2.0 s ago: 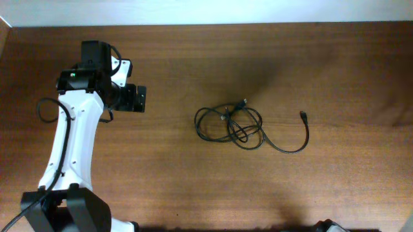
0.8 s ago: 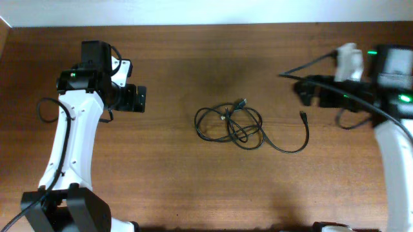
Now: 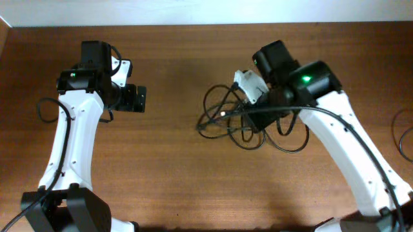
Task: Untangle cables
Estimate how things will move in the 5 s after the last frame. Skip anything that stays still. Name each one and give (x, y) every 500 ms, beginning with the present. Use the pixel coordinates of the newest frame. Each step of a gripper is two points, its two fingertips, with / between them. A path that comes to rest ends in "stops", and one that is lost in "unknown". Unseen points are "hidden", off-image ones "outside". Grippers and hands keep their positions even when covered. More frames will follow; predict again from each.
black cable with gold plug: (227, 111) (242, 107) (252, 107) (254, 115) (266, 114) (290, 109) (324, 110) (356, 101) (364, 99) (357, 110) (357, 110)
black cable with silver plug: (258, 131) (257, 137) (256, 142) (257, 146) (259, 147) (218, 131) (189, 125) (188, 128) stops
robot's left gripper: (111, 101)/(144, 103) (111, 101)/(144, 103) (110, 101)/(143, 103) (153, 103)/(177, 103) (231, 145)/(228, 172) (198, 108)/(198, 108) (152, 102)/(163, 100) (143, 104)/(170, 99) stops
robot's right gripper: (245, 122)/(245, 122) (275, 105)/(275, 105) (265, 99)/(265, 99) (270, 109)/(270, 109) (282, 108)/(282, 108) (325, 111)/(325, 111) (347, 105)/(348, 104) (378, 56)/(378, 56) outside (365, 54)/(392, 70) (215, 104)/(238, 105)

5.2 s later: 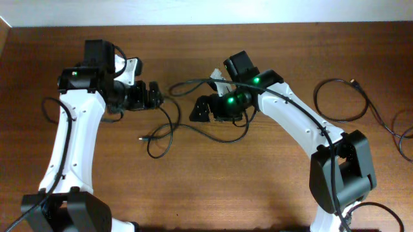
black cable with silver plug: (188, 129) (248, 93) (308, 58) (367, 82) (389, 91) (386, 89) stops
robot's left gripper: (136, 104)/(165, 99) (74, 120)/(109, 109) (74, 120)/(109, 109) (74, 120)/(109, 109) (74, 120)/(109, 109) (74, 120)/(109, 109) (74, 120)/(109, 109) (74, 120)/(109, 109) (97, 111)/(134, 104) (99, 115)/(143, 109) (121, 122)/(155, 122)
robot's right gripper: (190, 118)/(212, 118) (164, 137)/(167, 137) outside outside (391, 43)/outside (349, 106)/(373, 129) stops

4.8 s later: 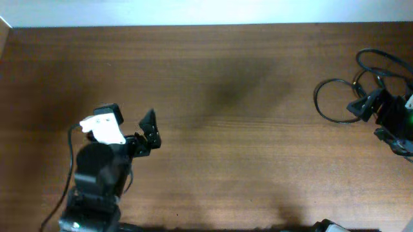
robot's left gripper: (115, 117)/(151, 112) (113, 130)/(147, 134) (118, 141)/(152, 142) stops
robot's right gripper: (349, 107)/(374, 130) (349, 107)/(374, 130) (349, 107)/(374, 131) (349, 107)/(374, 131) (355, 111)/(385, 134) (347, 95)/(395, 85) (312, 125)/(344, 124) (295, 140)/(329, 138) stops

